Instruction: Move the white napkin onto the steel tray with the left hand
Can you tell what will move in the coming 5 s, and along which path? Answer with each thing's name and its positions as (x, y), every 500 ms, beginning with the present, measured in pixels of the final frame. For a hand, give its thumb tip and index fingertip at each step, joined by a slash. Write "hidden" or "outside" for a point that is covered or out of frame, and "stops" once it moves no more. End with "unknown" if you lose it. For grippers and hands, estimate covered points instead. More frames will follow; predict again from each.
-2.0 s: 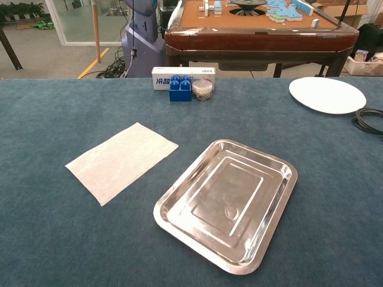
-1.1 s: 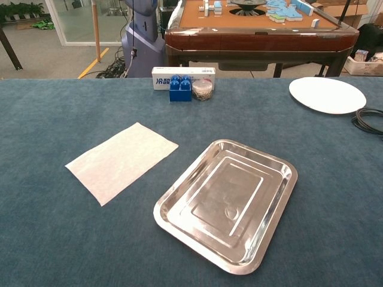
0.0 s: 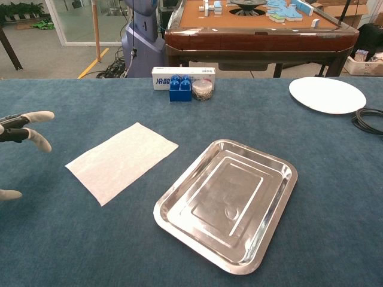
white napkin: (121, 159) (121, 159) (121, 159) (121, 159) (121, 159) (121, 159) (121, 159) (121, 159) (123, 158) (124, 157) (126, 152)
left robot hand: (20, 194)/(48, 150) (39, 191)/(59, 157) (53, 194)/(72, 163) (59, 190)/(75, 164) (63, 189)/(76, 168) (66, 189)/(78, 170) (71, 188)/(83, 171) (77, 186)/(89, 171) (82, 183)/(90, 172) (86, 177)/(90, 172) (89, 169)/(92, 167)

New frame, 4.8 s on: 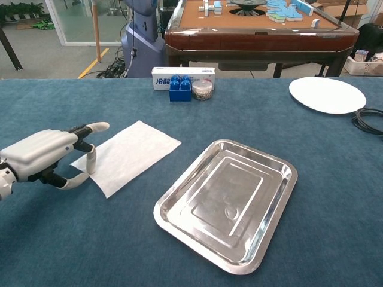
white napkin: (125, 155) (128, 148) (147, 138) (168, 155) (187, 171) (198, 180) (207, 190) (214, 196) (221, 195) (226, 193) (226, 193)
left robot hand: (87, 175)/(90, 172) (92, 161)/(95, 159) (110, 152)/(113, 148) (129, 165)/(133, 162) (149, 187)/(153, 184) (155, 187)/(159, 184) (162, 195)/(166, 191) (171, 206)/(175, 203) (179, 215)/(193, 198) (179, 225)/(215, 179) (169, 222)/(206, 184)

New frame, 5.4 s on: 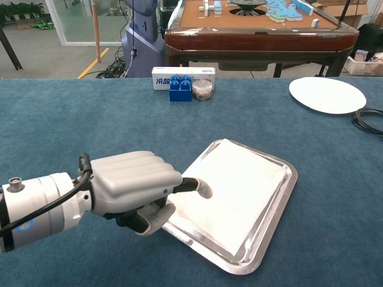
left robot hand: (173, 207)/(208, 196) (176, 208)/(206, 203) (177, 213)/(202, 210) (179, 220)/(205, 219) (178, 218)/(204, 218) (175, 213)/(200, 213) (177, 215)/(203, 215) (179, 207)/(205, 206) (175, 212)/(199, 212) (175, 212)/(199, 212) (174, 206)/(198, 205)

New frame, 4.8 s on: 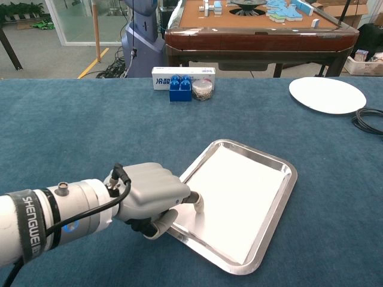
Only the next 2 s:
left robot hand: (175, 212)/(199, 212) (172, 197)/(197, 194) (121, 154)/(151, 143) (7, 128)/(38, 101) outside

